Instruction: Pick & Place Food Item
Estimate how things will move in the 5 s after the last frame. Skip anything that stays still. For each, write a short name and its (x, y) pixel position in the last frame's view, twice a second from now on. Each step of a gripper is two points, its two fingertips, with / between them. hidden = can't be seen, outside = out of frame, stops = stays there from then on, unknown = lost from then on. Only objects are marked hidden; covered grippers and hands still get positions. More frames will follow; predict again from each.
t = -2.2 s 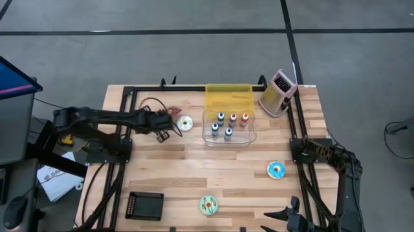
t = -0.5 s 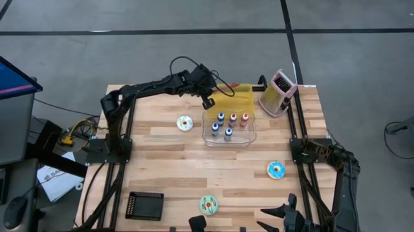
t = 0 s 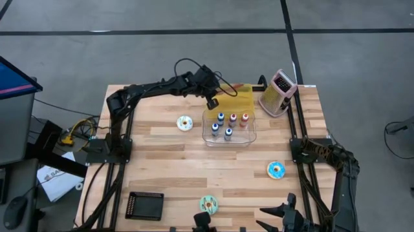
red food packet: (228, 90) (223, 101) stops
white sprinkled donut: (185, 123) (185, 123) (185, 123) (185, 123) (185, 123) (185, 123) (185, 123) (184, 123) (181, 124) (168, 140) (150, 166)
robot's left gripper: (217, 92)/(217, 93) (217, 87)/(219, 92) (183, 101)/(185, 108) (176, 125)/(176, 132) (175, 114)/(180, 119) (177, 116)/(184, 122) (176, 117)/(184, 123) (178, 117)/(184, 122) (181, 119)/(184, 121) (163, 137)/(166, 140) (146, 159)/(149, 162)
robot's right gripper: (256, 220)/(260, 210) (256, 221)/(260, 210) (258, 223)/(261, 212) (258, 223)/(260, 212) (256, 222)/(258, 211) (256, 223)/(259, 212) (258, 226)/(261, 214) (259, 227)/(261, 215) (260, 227)/(262, 216) (260, 227)/(262, 215) (263, 230)/(265, 218)

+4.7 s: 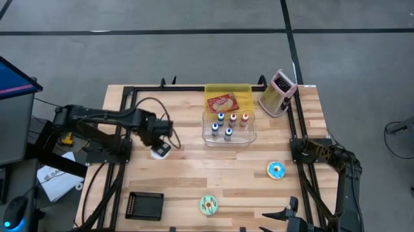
white sprinkled donut: (160, 151) (144, 177) (137, 198) (134, 207) stops
robot's left gripper: (155, 146)/(159, 148) (139, 171)/(142, 174) (132, 200)/(136, 202) (127, 201)/(132, 203) (128, 201)/(132, 204) (125, 200)/(132, 205) (125, 199)/(133, 205) (147, 195)/(155, 199) (197, 191)/(199, 197) (201, 185)/(203, 193) (205, 194)/(207, 202)
robot's right gripper: (260, 227)/(262, 215) (265, 231)/(267, 220) outside/(270, 221) outside/(272, 222) outside/(274, 225) stops

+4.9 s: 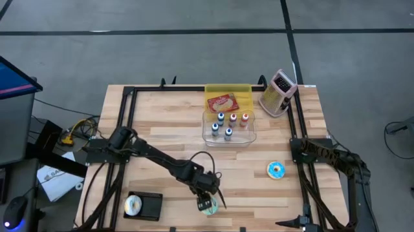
green frosted donut: (208, 205) (208, 205) (208, 205) (208, 204) (189, 194) (157, 199) (141, 206) stops
robot's left gripper: (204, 193)/(206, 201) (206, 194)/(208, 202) (206, 198)/(207, 207) (208, 195)/(209, 201) (193, 181)/(194, 185) (153, 189)/(154, 193) (136, 200)/(139, 203) (134, 200)/(136, 203) (133, 198)/(139, 205) (134, 190)/(141, 198) (187, 181)/(191, 191)

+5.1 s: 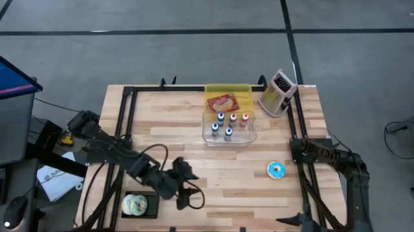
blue frosted donut: (276, 170) (276, 170) (276, 170) (275, 170) (275, 170) (268, 170) (250, 169) (234, 170) (228, 175) (227, 166) (219, 166)
robot's left gripper: (198, 179)/(201, 190) (214, 166)/(214, 179) (214, 164)/(213, 177) (202, 158)/(201, 172) (192, 158)/(190, 171) (192, 158)/(190, 171) (192, 157)/(190, 171) (191, 153)/(191, 165) (201, 152)/(203, 164) (204, 145)/(207, 152) (203, 161)/(206, 168)
robot's right gripper: (274, 231)/(276, 220) (264, 197)/(268, 191) (274, 182)/(280, 177) (268, 175)/(276, 167) (268, 176)/(276, 169) (266, 177)/(274, 171) (251, 180)/(256, 176) (229, 178)/(231, 173) (223, 183)/(225, 178) (221, 173)/(223, 167) (213, 172)/(216, 165)

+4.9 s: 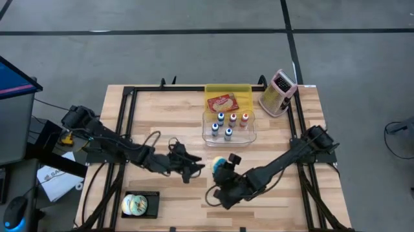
blue frosted donut: (219, 166) (216, 166) (211, 166) (207, 165) (203, 163) (191, 169) (164, 187) (144, 202) stops
robot's left gripper: (202, 157)/(205, 164) (207, 163)/(209, 170) (206, 163)/(209, 170) (207, 164)/(208, 167) (205, 162)/(206, 164) (186, 163)/(187, 165) (158, 183)/(159, 184) (143, 200)/(144, 200) (146, 203)/(147, 203) (143, 202)/(146, 204) (145, 191)/(150, 196)
robot's right gripper: (214, 173)/(217, 166) (210, 174)/(213, 167) (206, 174)/(209, 167) (206, 175)/(208, 168) (205, 185)/(210, 173) (223, 196)/(229, 184) (235, 200)/(242, 189) (235, 201)/(241, 189) (237, 204)/(244, 193) stops

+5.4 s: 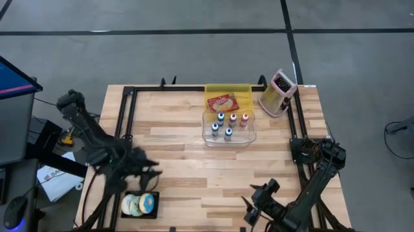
robot's left gripper: (160, 165)/(163, 173) (184, 143)/(183, 151) (169, 142)/(168, 150) (163, 141)/(161, 149) (166, 140)/(165, 148) stops
robot's right gripper: (242, 196)/(249, 186) (242, 193)/(250, 183) (242, 192)/(251, 184) (240, 189)/(248, 181) (215, 185)/(220, 174) (207, 171)/(207, 158) (237, 160)/(236, 149) (249, 159)/(247, 147) (256, 152)/(255, 140) (256, 140)/(257, 130) (256, 136)/(257, 126)

